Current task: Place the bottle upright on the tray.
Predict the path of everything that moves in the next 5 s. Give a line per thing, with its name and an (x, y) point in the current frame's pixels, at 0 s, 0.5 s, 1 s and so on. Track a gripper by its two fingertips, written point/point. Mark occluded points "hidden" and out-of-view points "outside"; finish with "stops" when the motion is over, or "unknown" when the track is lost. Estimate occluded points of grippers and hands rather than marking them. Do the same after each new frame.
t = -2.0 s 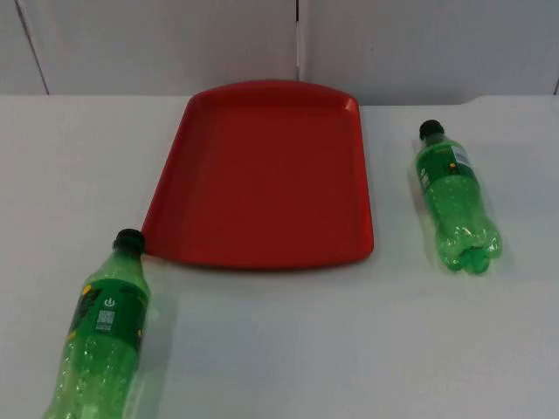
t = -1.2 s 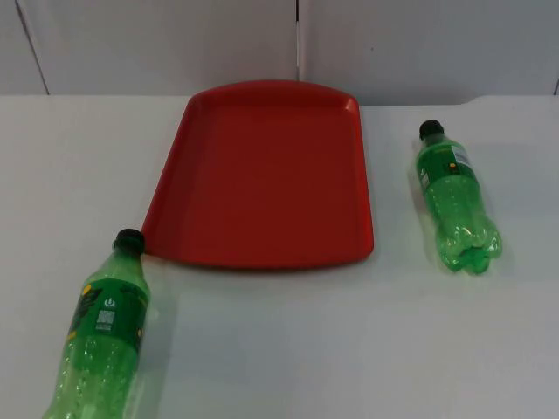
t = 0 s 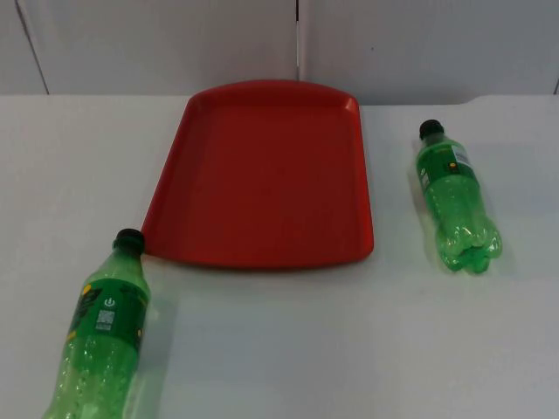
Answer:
green plastic soda bottle: (101, 337) (101, 337) (101, 337) (101, 337) (100, 338) (95, 337) (97, 338) (91, 339) (90, 343) (98, 168) (104, 26)
robot's left gripper: outside outside/(43, 108) (12, 191)/(113, 201) (35, 238)/(127, 235) (35, 301)/(126, 298) (52, 317)/(138, 315) (61, 340)/(146, 335) (93, 335)/(139, 330) (90, 336)/(137, 331) (110, 118)/(157, 109) outside

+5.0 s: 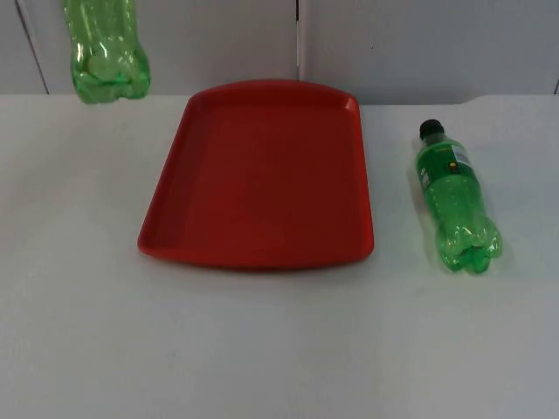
green plastic soda bottle: (104, 26) (164, 12) (238, 48) (223, 73) (220, 90) (221, 90) (218, 90) stops
robot's left gripper: outside outside outside (209, 26)/(244, 35) (214, 55)/(248, 65) (221, 56)/(257, 68) (216, 56)/(268, 74) (208, 77)/(260, 93) (196, 123)/(248, 139) (166, 142)/(223, 159) (107, 53)/(178, 68)

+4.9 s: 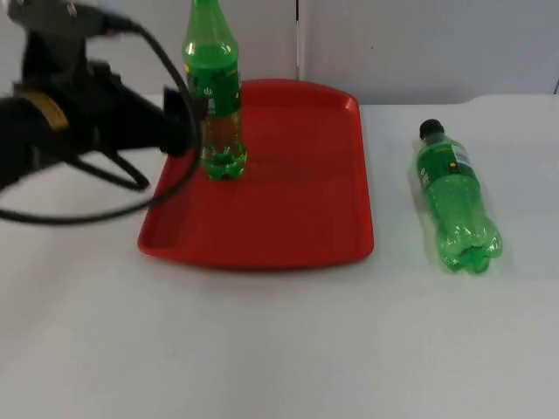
robot's left gripper: (121, 79)/(189, 94) outside outside outside stops

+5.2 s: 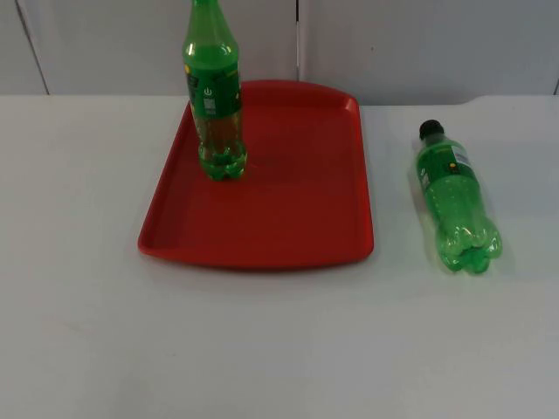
robot's right gripper: outside outside outside outside outside outside outside outside outside outside (505, 13)/outside

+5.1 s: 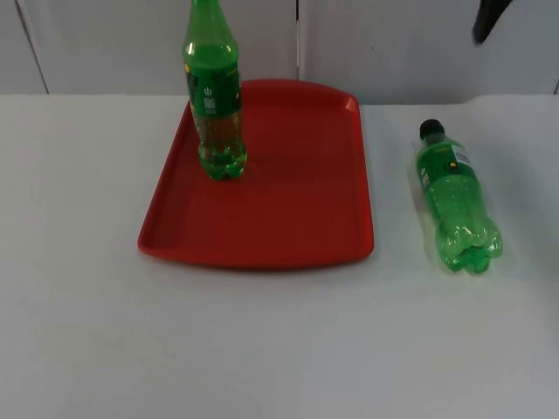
green plastic soda bottle: (456, 200) (456, 200) (456, 200) (456, 200) (456, 199) (457, 198) (483, 123) (518, 22) hidden hidden (426, 16)
robot's right gripper: (492, 34)/outside (444, 151)/(523, 161) (422, 167)/(493, 175) (407, 179)/(473, 185) (407, 183)/(471, 189) (420, 183)/(459, 189) (427, 127)/(466, 134) outside outside outside outside

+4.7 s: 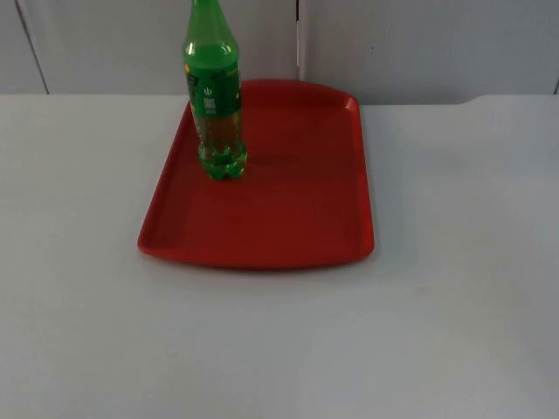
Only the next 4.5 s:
green plastic soda bottle: hidden (426, 16) (401, 16) (376, 16) (350, 21) (326, 47) (323, 67) stops
robot's right gripper: outside outside outside outside outside (302, 3)/outside (299, 36)/(333, 31) (299, 37)/(334, 32) (297, 37)/(336, 31) (293, 40)/(339, 33)

